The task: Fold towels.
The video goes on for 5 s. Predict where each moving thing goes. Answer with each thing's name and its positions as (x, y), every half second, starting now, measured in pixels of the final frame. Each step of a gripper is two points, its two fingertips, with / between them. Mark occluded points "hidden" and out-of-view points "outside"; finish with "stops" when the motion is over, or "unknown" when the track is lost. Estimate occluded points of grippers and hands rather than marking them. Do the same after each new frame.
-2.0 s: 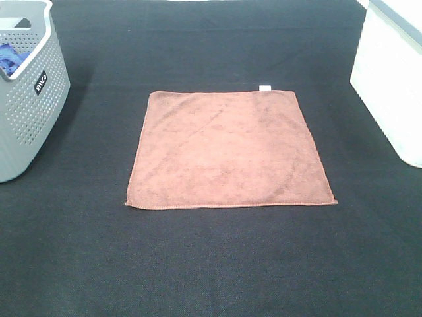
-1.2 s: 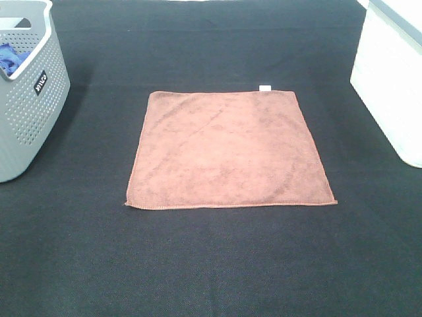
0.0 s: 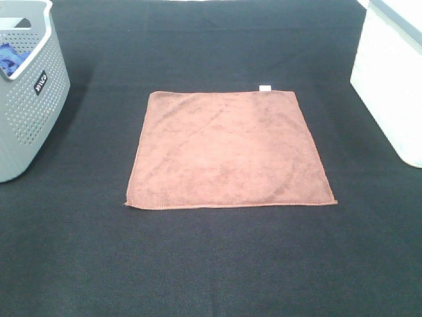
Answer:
left gripper: outside outside outside outside outside outside outside (96, 167)/(63, 186) (125, 176)/(98, 192) (147, 173)/(120, 187) (170, 170)/(142, 183)
right gripper: outside outside outside outside outside outside outside (334, 169)/(381, 182) (321, 168)/(360, 186) (314, 171)/(349, 190) (290, 171)/(323, 186)

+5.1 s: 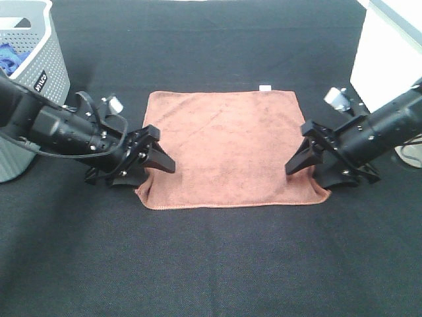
salmon-pink towel: (228, 151) (229, 152) (216, 158) (209, 185) (206, 157) (205, 142) (204, 140) (208, 143) stops
left gripper: (173, 169)/(145, 183) (161, 190)/(155, 192) (125, 194)/(121, 195) (104, 228)/(100, 230) (106, 170)/(102, 174) (118, 127)/(114, 131) (127, 113)/(124, 116) (143, 116)/(107, 123) (144, 136)/(111, 149) (143, 138)/(111, 150) (141, 141)/(111, 152)
right gripper: (287, 171)/(319, 186) (304, 187)/(311, 187) (304, 198)/(310, 199) (313, 227)/(319, 229) (299, 151)/(304, 153) (284, 120)/(288, 122) (280, 126)/(284, 129) (269, 122)/(304, 137) (279, 131)/(318, 145) stops

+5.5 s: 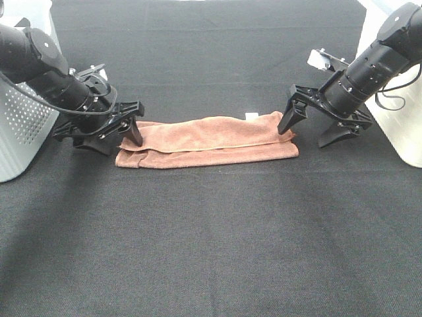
salmon-pink towel: (208, 143) (204, 140) (200, 137) (202, 135) (206, 132) (213, 137) (215, 138) stops
left gripper: (140, 143)/(111, 153) (131, 132)/(113, 139) (121, 122)/(116, 126) (155, 105)/(151, 108) (195, 87)/(191, 90) (234, 110)/(227, 113) (232, 84)/(217, 91) (221, 45)/(194, 59) (198, 15)/(170, 34) (175, 8)/(145, 23) (152, 9)/(119, 18)
right gripper: (280, 131)/(319, 145) (280, 132)/(319, 145) (280, 132)/(319, 145) (280, 132)/(318, 145) (280, 132)/(318, 145) (280, 132)/(318, 145) (263, 115)/(299, 133) (242, 95)/(274, 117) (204, 97)/(236, 118) (219, 95)/(254, 112) (253, 90)/(294, 102)

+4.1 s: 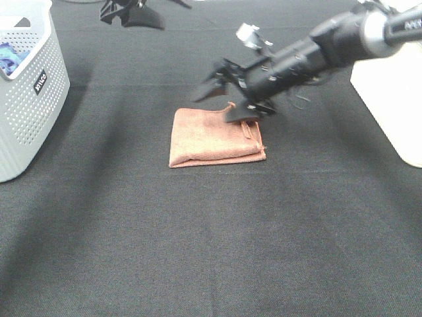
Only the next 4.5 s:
left gripper: (191, 7)/(164, 28) (169, 8)/(138, 22) (146, 9)/(112, 16) outside outside outside outside outside outside outside
right gripper: (193, 99)/(226, 119) (228, 94)/(265, 109) (262, 89)/(305, 100) (298, 69)/(348, 74) outside outside outside outside outside outside

